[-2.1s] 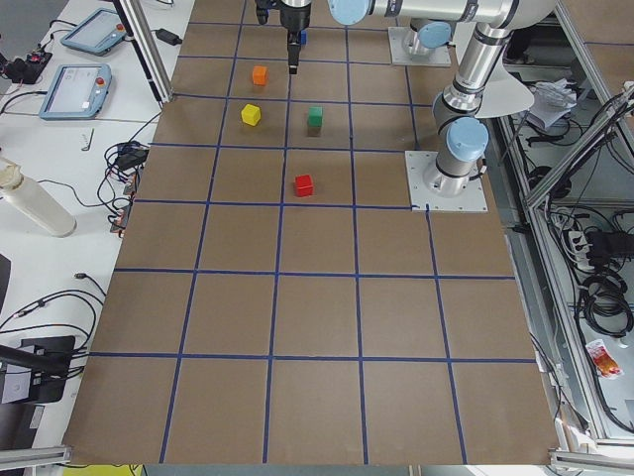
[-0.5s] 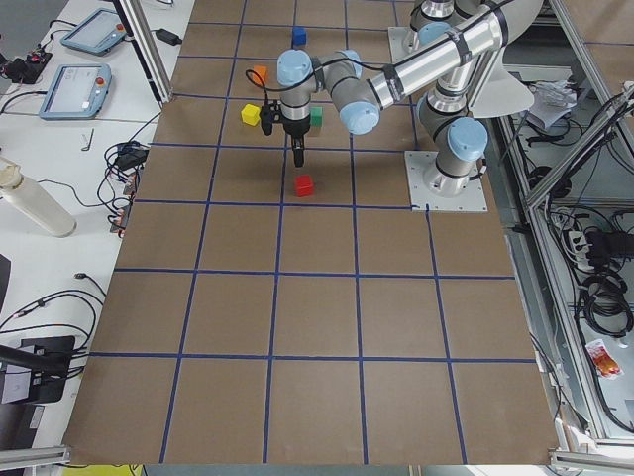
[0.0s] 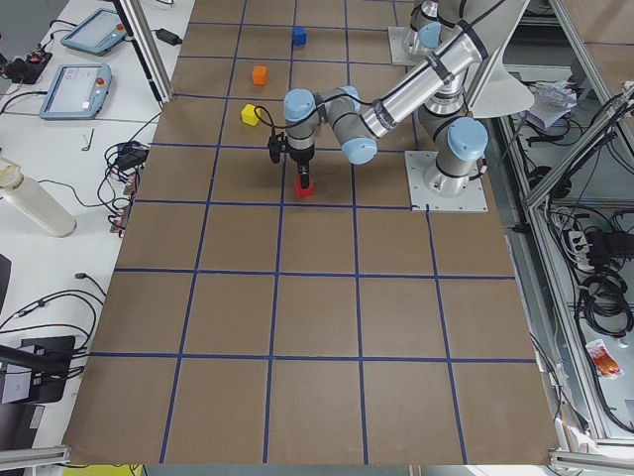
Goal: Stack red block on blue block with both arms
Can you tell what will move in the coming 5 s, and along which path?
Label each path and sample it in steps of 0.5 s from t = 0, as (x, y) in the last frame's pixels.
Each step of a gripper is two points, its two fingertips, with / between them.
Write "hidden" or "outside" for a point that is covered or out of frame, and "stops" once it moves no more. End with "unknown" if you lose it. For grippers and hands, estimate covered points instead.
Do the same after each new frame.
red block: (304, 185) (304, 185) (298, 154) (290, 119) (283, 85) (290, 80) (299, 79) (308, 78) stops
robot's left gripper: (306, 188)/(303, 166) (306, 195)/(302, 175) (306, 193)/(304, 182) (283, 165)/(282, 153) (279, 94)/(279, 83) (300, 76)/(299, 66) (308, 83)/(307, 73) (308, 83)/(307, 70) (298, 80)/(296, 63) (281, 90)/(279, 71) (283, 87)/(281, 67)
robot's right gripper: outside outside outside outside outside outside outside outside outside (304, 13)/(305, 0) (312, 54)/(313, 41)

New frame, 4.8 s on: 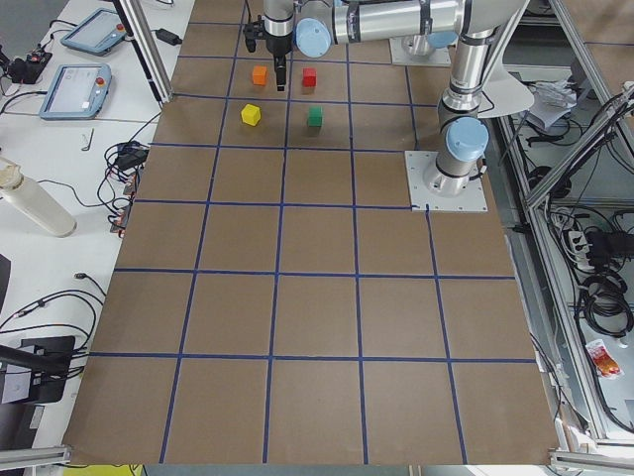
red block: (309, 77) (309, 77) (308, 74) (306, 64) (304, 55) (300, 32) (299, 24) stops
robot's right gripper: (308, 38)/(309, 25) (315, 66)/(315, 53) (309, 79)/(310, 66) (310, 85)/(310, 75) (306, 65)/(306, 57) (300, 37)/(299, 29) (300, 22)/(296, 14) (301, 28)/(297, 21) stops

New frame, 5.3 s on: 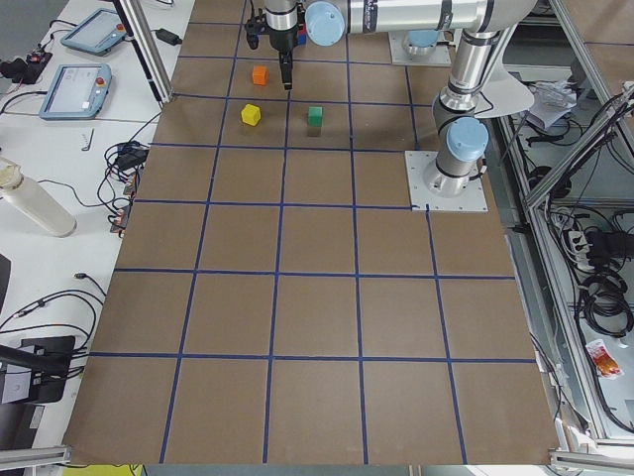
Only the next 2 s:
robot's right gripper: (300, 33)/(296, 25) (300, 30)/(294, 18) (294, 8)/outside outside outside

